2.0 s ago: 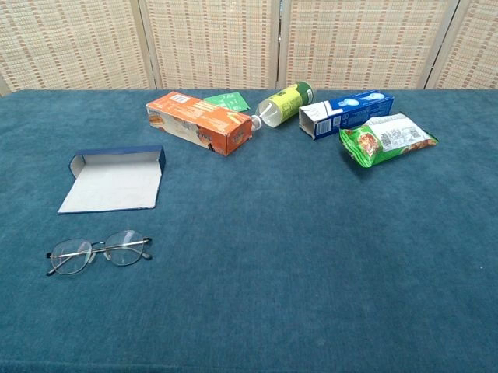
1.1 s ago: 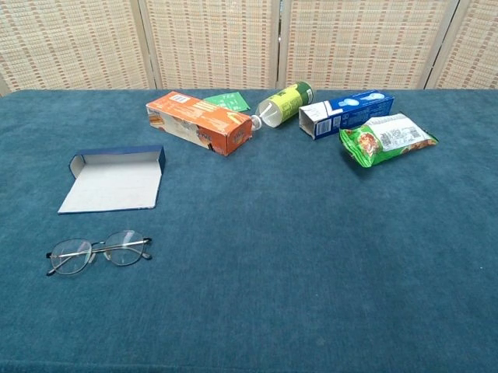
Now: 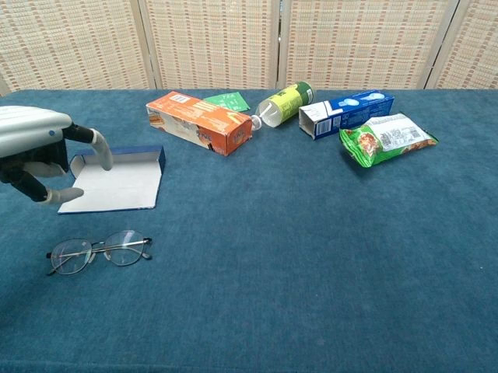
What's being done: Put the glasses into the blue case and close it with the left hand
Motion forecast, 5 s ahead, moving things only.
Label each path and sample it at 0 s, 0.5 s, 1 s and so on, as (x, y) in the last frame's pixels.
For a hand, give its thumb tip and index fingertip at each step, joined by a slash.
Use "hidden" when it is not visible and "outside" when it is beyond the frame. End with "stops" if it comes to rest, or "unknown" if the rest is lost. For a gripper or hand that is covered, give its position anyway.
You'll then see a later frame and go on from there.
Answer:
wire-frame glasses: (99, 252) (99, 252) (99, 252) (99, 252) (90, 248) (80, 240) (80, 240) (81, 241) (82, 239) (93, 219) (119, 183)
five-fingered robot hand: (83, 191)/(108, 169) (112, 228)/(142, 200) (107, 249)/(142, 218) (104, 260)/(149, 214) (85, 253)/(128, 208) (75, 239)/(101, 212) (77, 239)/(86, 227) (81, 238)/(83, 232) (83, 236)/(85, 232) (93, 214)/(93, 211) (118, 179)/(117, 176)

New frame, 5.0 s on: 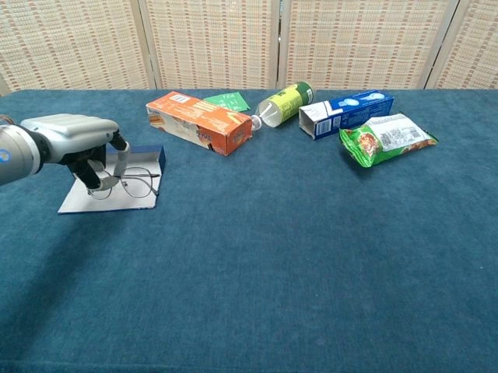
wire-frame glasses: (119, 183) (115, 178) (114, 172) (117, 172) (118, 173) (118, 172) (117, 169) (115, 166) stops
five-fingered robot hand: (118, 179)/(117, 176) (115, 174)/(114, 170) (114, 168)/(113, 164) (115, 168)/(114, 164) (119, 166)/(133, 130) (126, 170)/(151, 119) (127, 170)/(152, 123) (119, 165)/(142, 115) (114, 160)/(135, 109) (110, 162)/(130, 108) (83, 158)/(105, 92)

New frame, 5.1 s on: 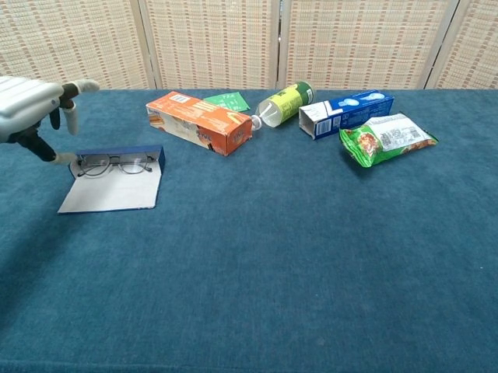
wire-frame glasses: (114, 164) (114, 164) (114, 164) (114, 164) (115, 164) (115, 163) (120, 158) (125, 152) (127, 148) stops
blue glasses case: (114, 179) (114, 179) (114, 179) (114, 179) (115, 179) (115, 177) (119, 171) (126, 159) (127, 154) stops
five-fingered robot hand: (77, 157)/(99, 88) (91, 183)/(121, 111) (99, 208)/(132, 141) (93, 213)/(126, 148) (91, 215)/(122, 151) (92, 213)/(122, 148) (93, 202)/(117, 145) (101, 183)/(117, 138) (109, 166)/(119, 131) (113, 161)/(113, 146) (112, 161)/(111, 154)

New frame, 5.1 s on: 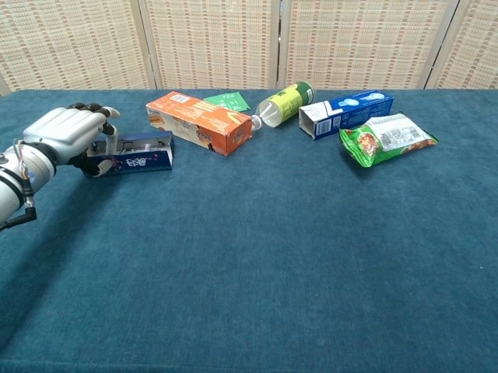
wire-frame glasses: (128, 147) (121, 156) (94, 176) (74, 185) (75, 183) hidden hidden hidden hidden hidden hidden
blue glasses case: (127, 154) (119, 159) (85, 179) (66, 184) (72, 178) (74, 175) (74, 178) stops
five-fingered robot hand: (112, 162)/(111, 155) (98, 168)/(97, 163) (53, 183)/(53, 179) (33, 178)/(34, 173) (47, 161)/(49, 156) (55, 156)/(65, 138) (54, 154)/(80, 104) (48, 185)/(85, 141) (59, 190)/(84, 155) (61, 189)/(79, 153) (43, 166)/(64, 108)

